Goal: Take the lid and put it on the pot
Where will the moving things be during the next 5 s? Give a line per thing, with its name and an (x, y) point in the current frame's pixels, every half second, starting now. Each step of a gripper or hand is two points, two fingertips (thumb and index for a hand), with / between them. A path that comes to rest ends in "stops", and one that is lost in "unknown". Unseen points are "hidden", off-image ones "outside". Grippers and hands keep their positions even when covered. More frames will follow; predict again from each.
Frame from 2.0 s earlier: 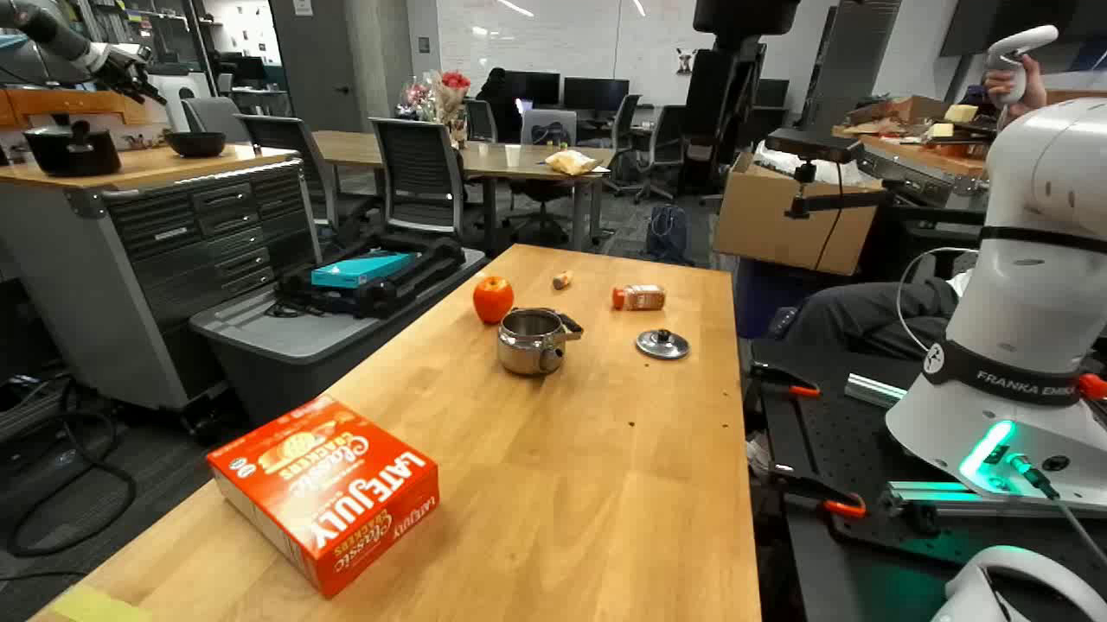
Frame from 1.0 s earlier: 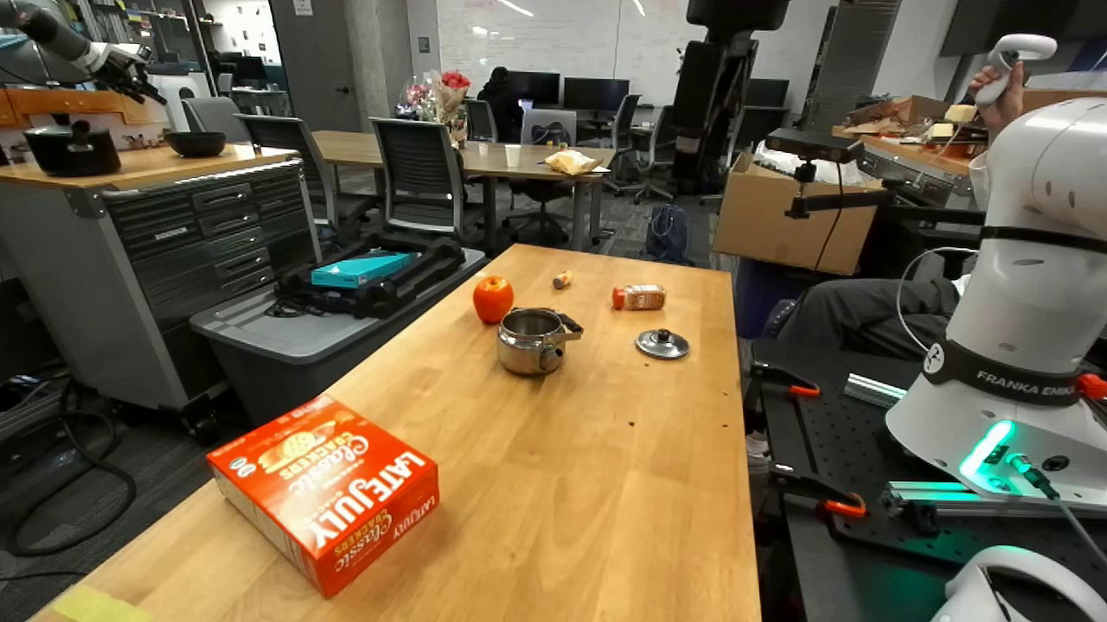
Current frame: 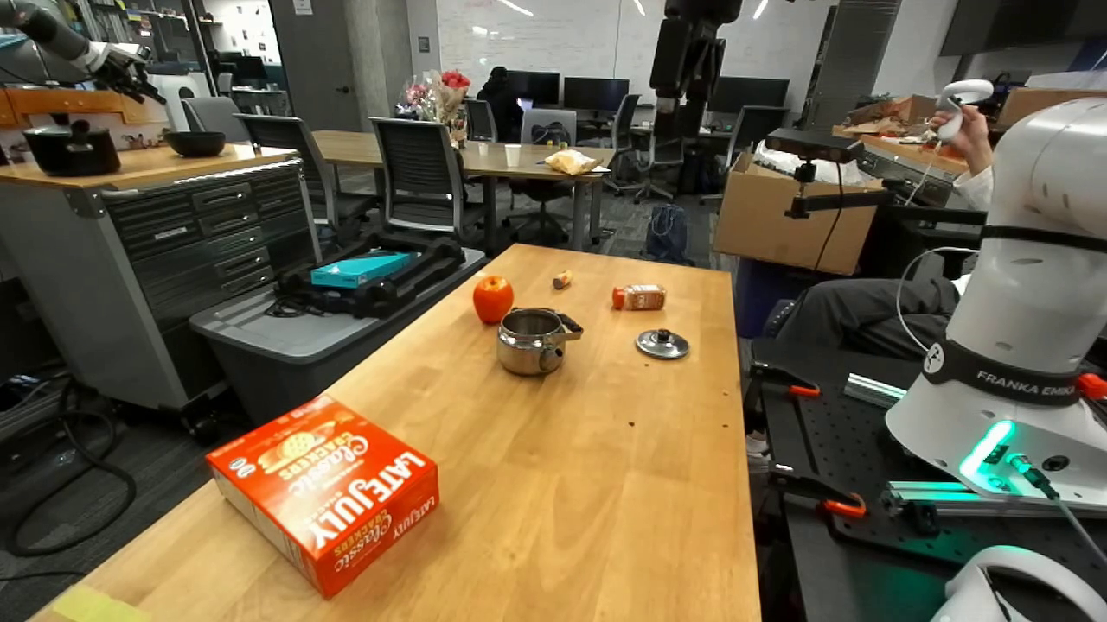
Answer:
human hand: (965, 105)/(936, 119) (964, 142)/(937, 153) (961, 165)/(940, 176) (955, 190)/(931, 196) (956, 219)/(932, 226) (959, 233)/(935, 240) (962, 245)/(938, 252) stops
gripper: (687, 134)/(664, 138) (666, 161)/(640, 164) (654, 200)/(627, 210) (660, 226)/(632, 239) (668, 257)/(640, 272) (677, 285)/(649, 301) (679, 298)/(655, 318) (681, 306)/(661, 329) (677, 313)/(659, 338) (675, 317)/(657, 342) (671, 328)/(662, 342)

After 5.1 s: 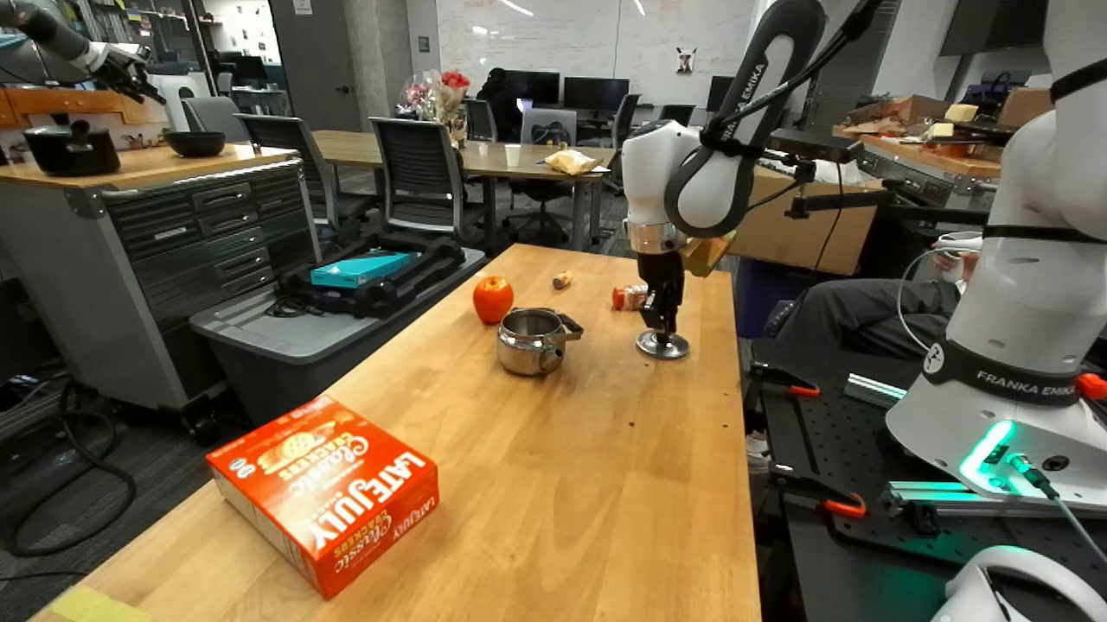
round metal lid with black knob: (662, 344) (658, 343) (647, 335) (632, 315) (617, 292) (599, 273) (575, 261) (552, 264) (542, 277) (532, 291) (528, 304)
human hand: (962, 252)/(936, 257) (961, 239)/(936, 244) (963, 208)/(939, 215) (962, 181)/(937, 192) (940, 170)/(916, 180) (914, 162)/(890, 174) (893, 170)/(869, 179) (883, 185)/(859, 192) (876, 195)/(853, 204) (868, 206)/(847, 216) (876, 207)/(855, 218)
gripper: (670, 331)/(663, 341) (667, 331)/(661, 339) (655, 326)/(649, 334) (643, 303)/(638, 310) (631, 275)/(624, 282) (609, 263)/(602, 269) (584, 244)/(576, 250) (561, 254)/(552, 259) (549, 271)/(539, 277) (541, 282)/(531, 288) (538, 290)/(528, 296)

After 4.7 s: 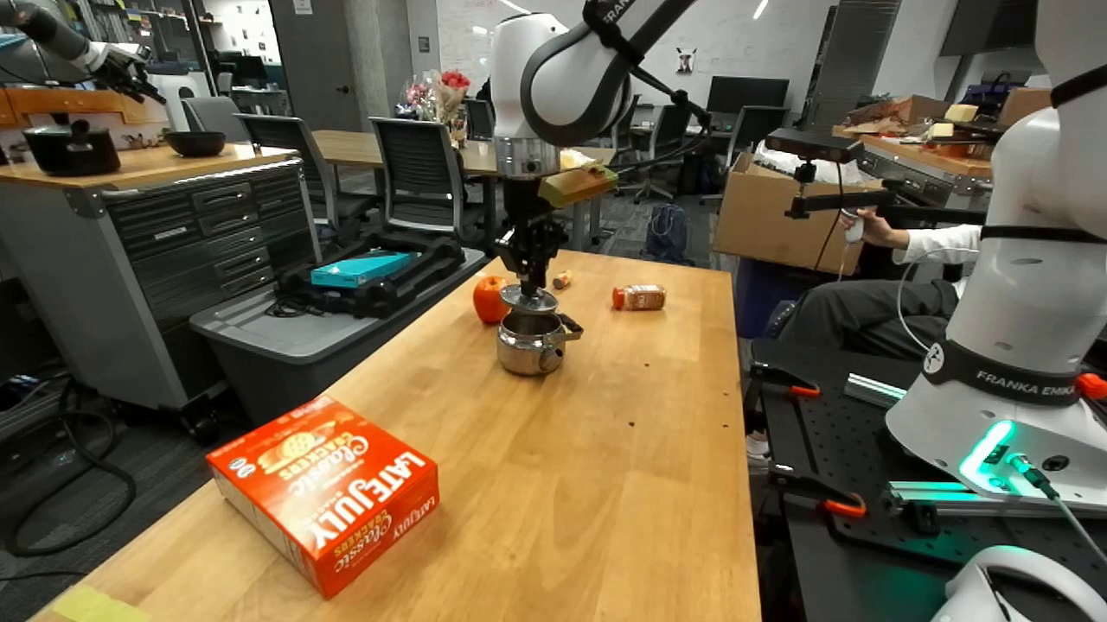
round metal lid with black knob: (528, 297) (529, 310) (530, 320) (530, 320) (528, 307) stops
human hand: (865, 211)/(844, 221) (886, 203)/(865, 215) (899, 196)/(876, 209) (898, 190)/(874, 204) (892, 199)/(870, 207) (884, 208)/(864, 213) (880, 210)/(859, 216) (876, 213)/(855, 220) stops
gripper: (539, 286)/(529, 292) (538, 292)/(528, 298) (540, 314)/(530, 322) (538, 312)/(528, 319) (535, 293)/(525, 300) (545, 289)/(535, 295) stops

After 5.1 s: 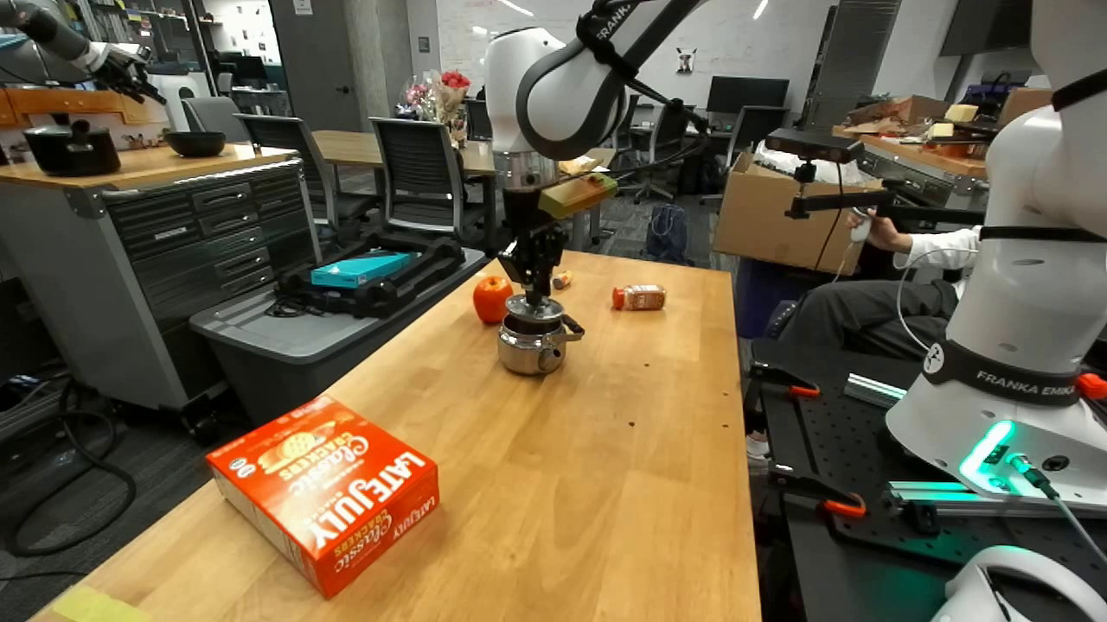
human hand: (872, 216)/(851, 225) (868, 216)/(849, 227) (868, 223)/(848, 233) (867, 226)/(846, 237) (868, 227)/(847, 237) (880, 233)/(857, 242) (898, 210)/(875, 219) (917, 184)/(893, 194) (937, 162)/(910, 172) (955, 161)/(927, 172) (968, 167)/(939, 178)
gripper: (544, 295)/(534, 301) (539, 294)/(529, 300) (541, 297)/(531, 303) (541, 308)/(532, 315) (537, 313)/(527, 320) (549, 312)/(539, 319) (559, 307)/(544, 321) (562, 288)/(531, 314) (568, 269)/(539, 295) (583, 262)/(559, 288) (605, 262)/(584, 289)

